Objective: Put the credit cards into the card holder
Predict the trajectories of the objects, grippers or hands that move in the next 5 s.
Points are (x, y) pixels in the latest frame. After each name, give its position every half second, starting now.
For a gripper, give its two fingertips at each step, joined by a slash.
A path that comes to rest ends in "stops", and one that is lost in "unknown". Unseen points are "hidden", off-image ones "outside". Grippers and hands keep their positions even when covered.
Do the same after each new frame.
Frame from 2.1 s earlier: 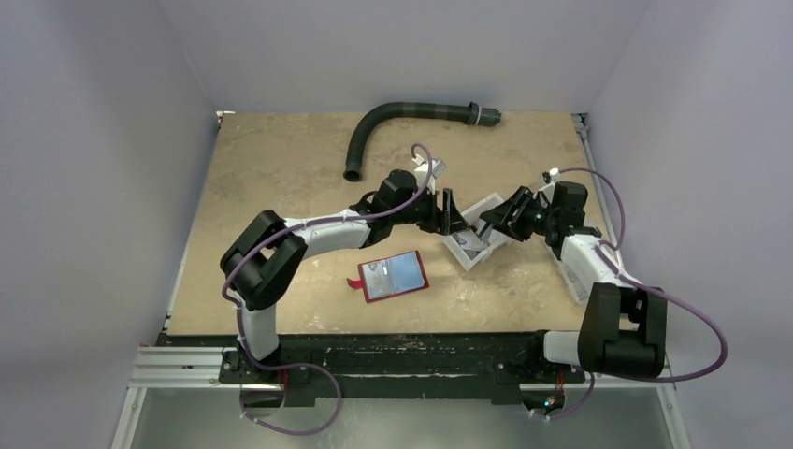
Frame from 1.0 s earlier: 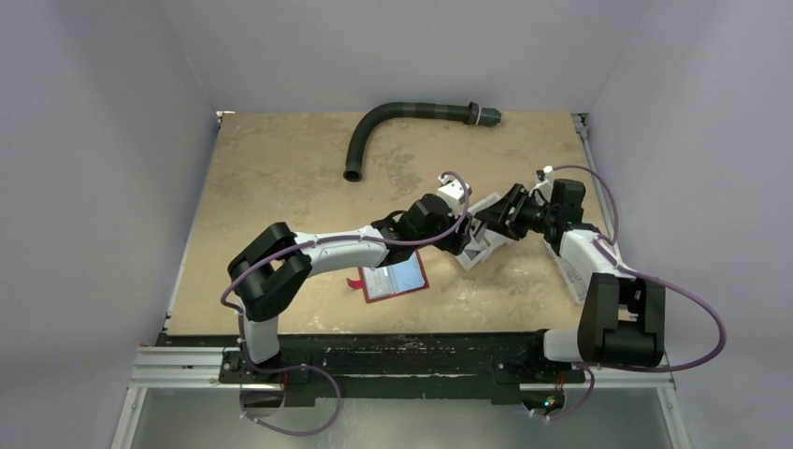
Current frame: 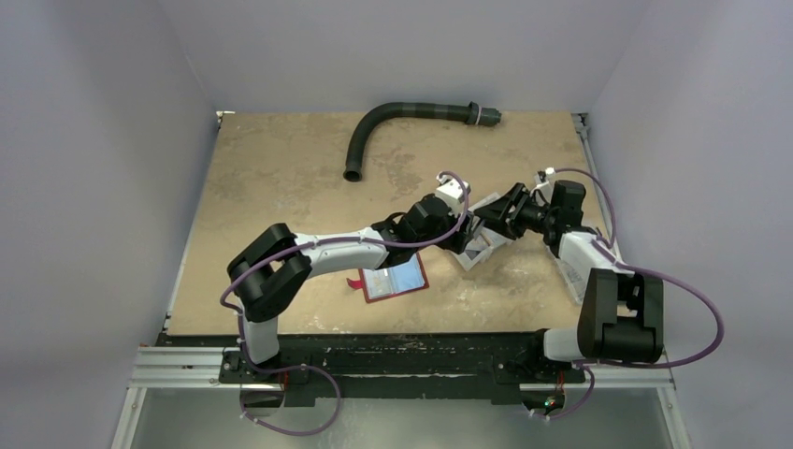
grey credit card with black stripe: (481, 232) (481, 232) (481, 232) (482, 232) (476, 235) (429, 252) hidden hidden (397, 261) (406, 248) (409, 246)
robot's left gripper: (451, 224)/(471, 234) (462, 228)/(474, 233) (473, 226)/(475, 226) (470, 226)/(475, 229) (419, 215)/(439, 221) (401, 254)/(417, 256) (377, 260)/(401, 264) (385, 266)/(393, 267) (383, 262)/(384, 262) (396, 256)/(397, 256) (399, 254)/(406, 254)
robot's right gripper: (476, 212)/(482, 222) (479, 212)/(485, 224) (479, 216)/(485, 228) (479, 221)/(486, 232) (473, 215)/(487, 220) (400, 246)/(413, 251) (387, 251)/(400, 258) (383, 254)/(396, 260) (412, 249)/(427, 256) (414, 253)/(417, 255) (415, 250)/(415, 250)

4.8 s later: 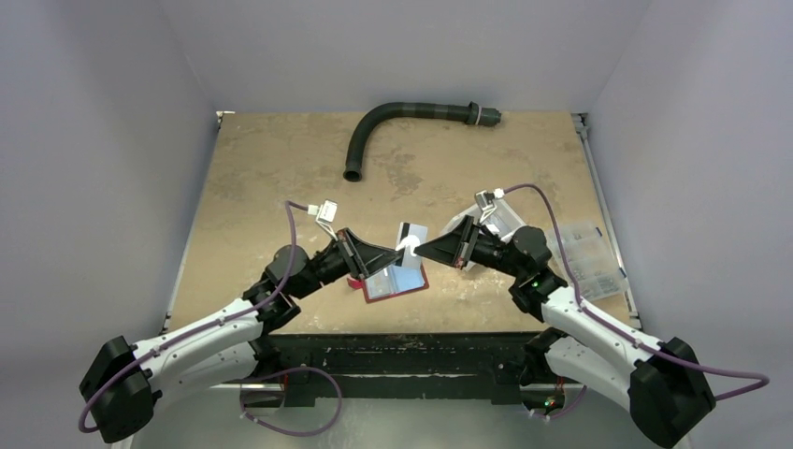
grey credit card with black stripe: (410, 244) (407, 249) (404, 253) (374, 274) (380, 278) (383, 279) (386, 280) (389, 274) (388, 273) (392, 272) (397, 272)
robot's left gripper: (400, 253)/(400, 253) (393, 243)/(399, 243) (394, 255)/(394, 255) (370, 276)/(370, 276) (374, 279)/(375, 279) (376, 284)/(377, 283) (380, 281)/(380, 280) (383, 275)/(384, 275) (382, 273)/(383, 273) (386, 274)/(387, 274) (391, 276)/(391, 276)
robot's right gripper: (415, 248)/(415, 248) (412, 258)/(412, 258) (409, 255)/(410, 255) (414, 263)/(414, 263) (418, 268)/(418, 268) stops

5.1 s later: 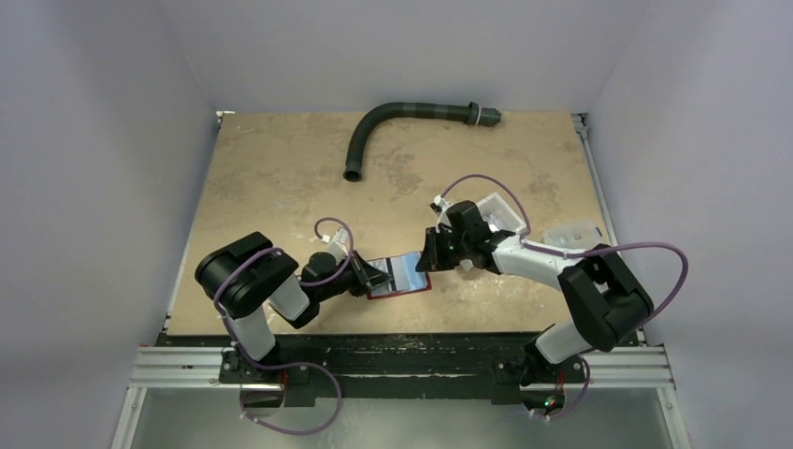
grey credit card with black stripe: (398, 273) (406, 267) (414, 267) (419, 266) (421, 263) (426, 268) (424, 268) (444, 273) (443, 276) (430, 278) (414, 282)
red card holder: (398, 274) (400, 268) (404, 268) (409, 268) (411, 264) (414, 272) (413, 272) (432, 278) (432, 278) (417, 281) (403, 284)
robot's left gripper: (392, 276)/(392, 276) (406, 269)/(407, 269) (395, 273)/(404, 271) (395, 265)/(405, 264) (408, 257)/(416, 257) (396, 259)/(417, 258) (364, 273)/(389, 273) (373, 270)/(391, 270) (421, 277)/(427, 278) (382, 284)/(387, 284) (383, 281)/(388, 282)
robot's right gripper: (417, 268)/(419, 268) (418, 274)/(422, 274) (422, 275)/(428, 274) (421, 267)/(435, 266) (429, 269)/(433, 269) (427, 265)/(440, 263) (414, 265)/(433, 262) (430, 272)/(446, 269) (449, 268)/(467, 270) (443, 284)/(462, 287) (427, 290)/(443, 292)

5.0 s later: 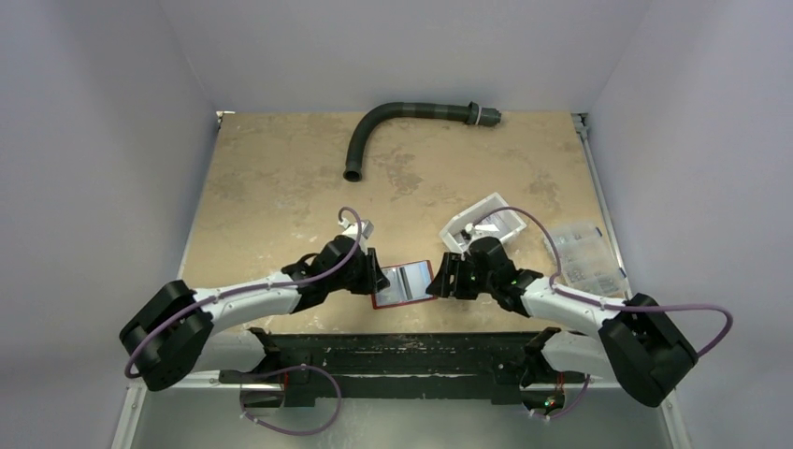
grey credit card with black stripe: (414, 282) (405, 279) (387, 278) (382, 278) hidden hidden hidden hidden hidden hidden hidden
red card holder: (403, 284) (396, 282) (383, 282) (380, 280) (380, 280) (377, 282) (385, 282) stops
robot's left gripper: (383, 282)/(388, 282) (383, 287)/(384, 287) (385, 287)/(386, 287) (369, 292)/(375, 292) (347, 277)/(361, 276) (346, 279)/(353, 279) (369, 281)/(371, 281) (364, 255)/(373, 254) (383, 265)/(383, 265) (379, 285)/(379, 285) (386, 287)/(390, 286)
robot's right gripper: (427, 290)/(443, 292) (412, 292)/(426, 294) (388, 276)/(400, 280) (379, 276)/(390, 279) (374, 285)/(382, 285) (377, 291)/(379, 291) (382, 288)/(387, 287) (396, 300)/(404, 298) (403, 309)/(410, 309) (406, 262)/(415, 262) (425, 266)/(444, 263)

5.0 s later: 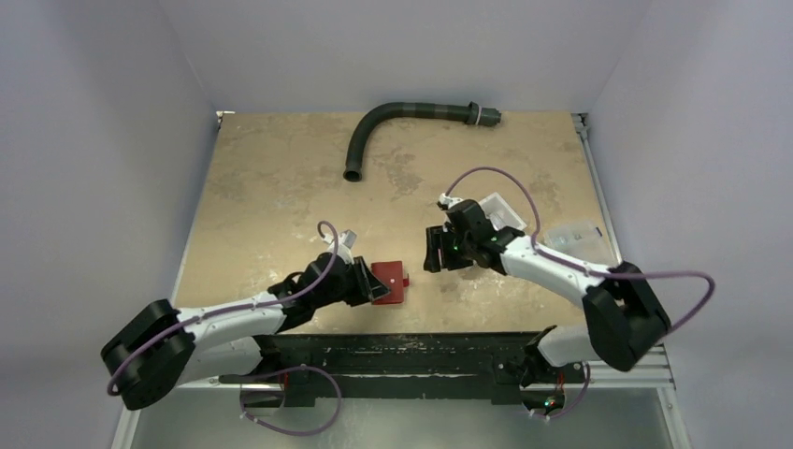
robot's left gripper: (385, 290)/(389, 289) (390, 273)/(391, 273) (393, 268)/(394, 268) (394, 272)/(394, 272) (393, 273)/(394, 273) (393, 277)/(394, 277) (372, 266)/(388, 265) (363, 290)/(378, 289) stops
robot's right gripper: (425, 266)/(443, 263) (406, 275)/(416, 273) (402, 274)/(408, 273) (408, 274)/(408, 274) (395, 277)/(395, 277) (393, 280)/(393, 280) (400, 274)/(400, 274) (404, 271)/(404, 271) (409, 272)/(412, 271) (410, 274)/(413, 273) (402, 277)/(402, 277)

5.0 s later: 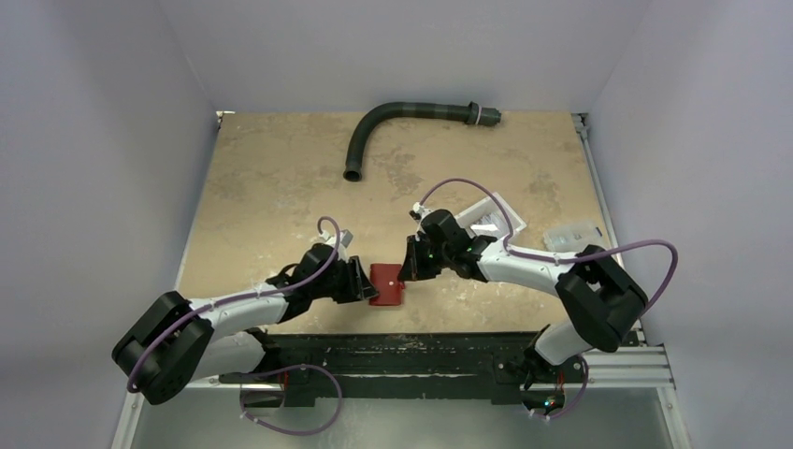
robot's left gripper: (369, 292)/(378, 291) (374, 298)/(381, 298) (378, 295)/(387, 293) (386, 267)/(388, 266) (384, 275)/(385, 275) stops

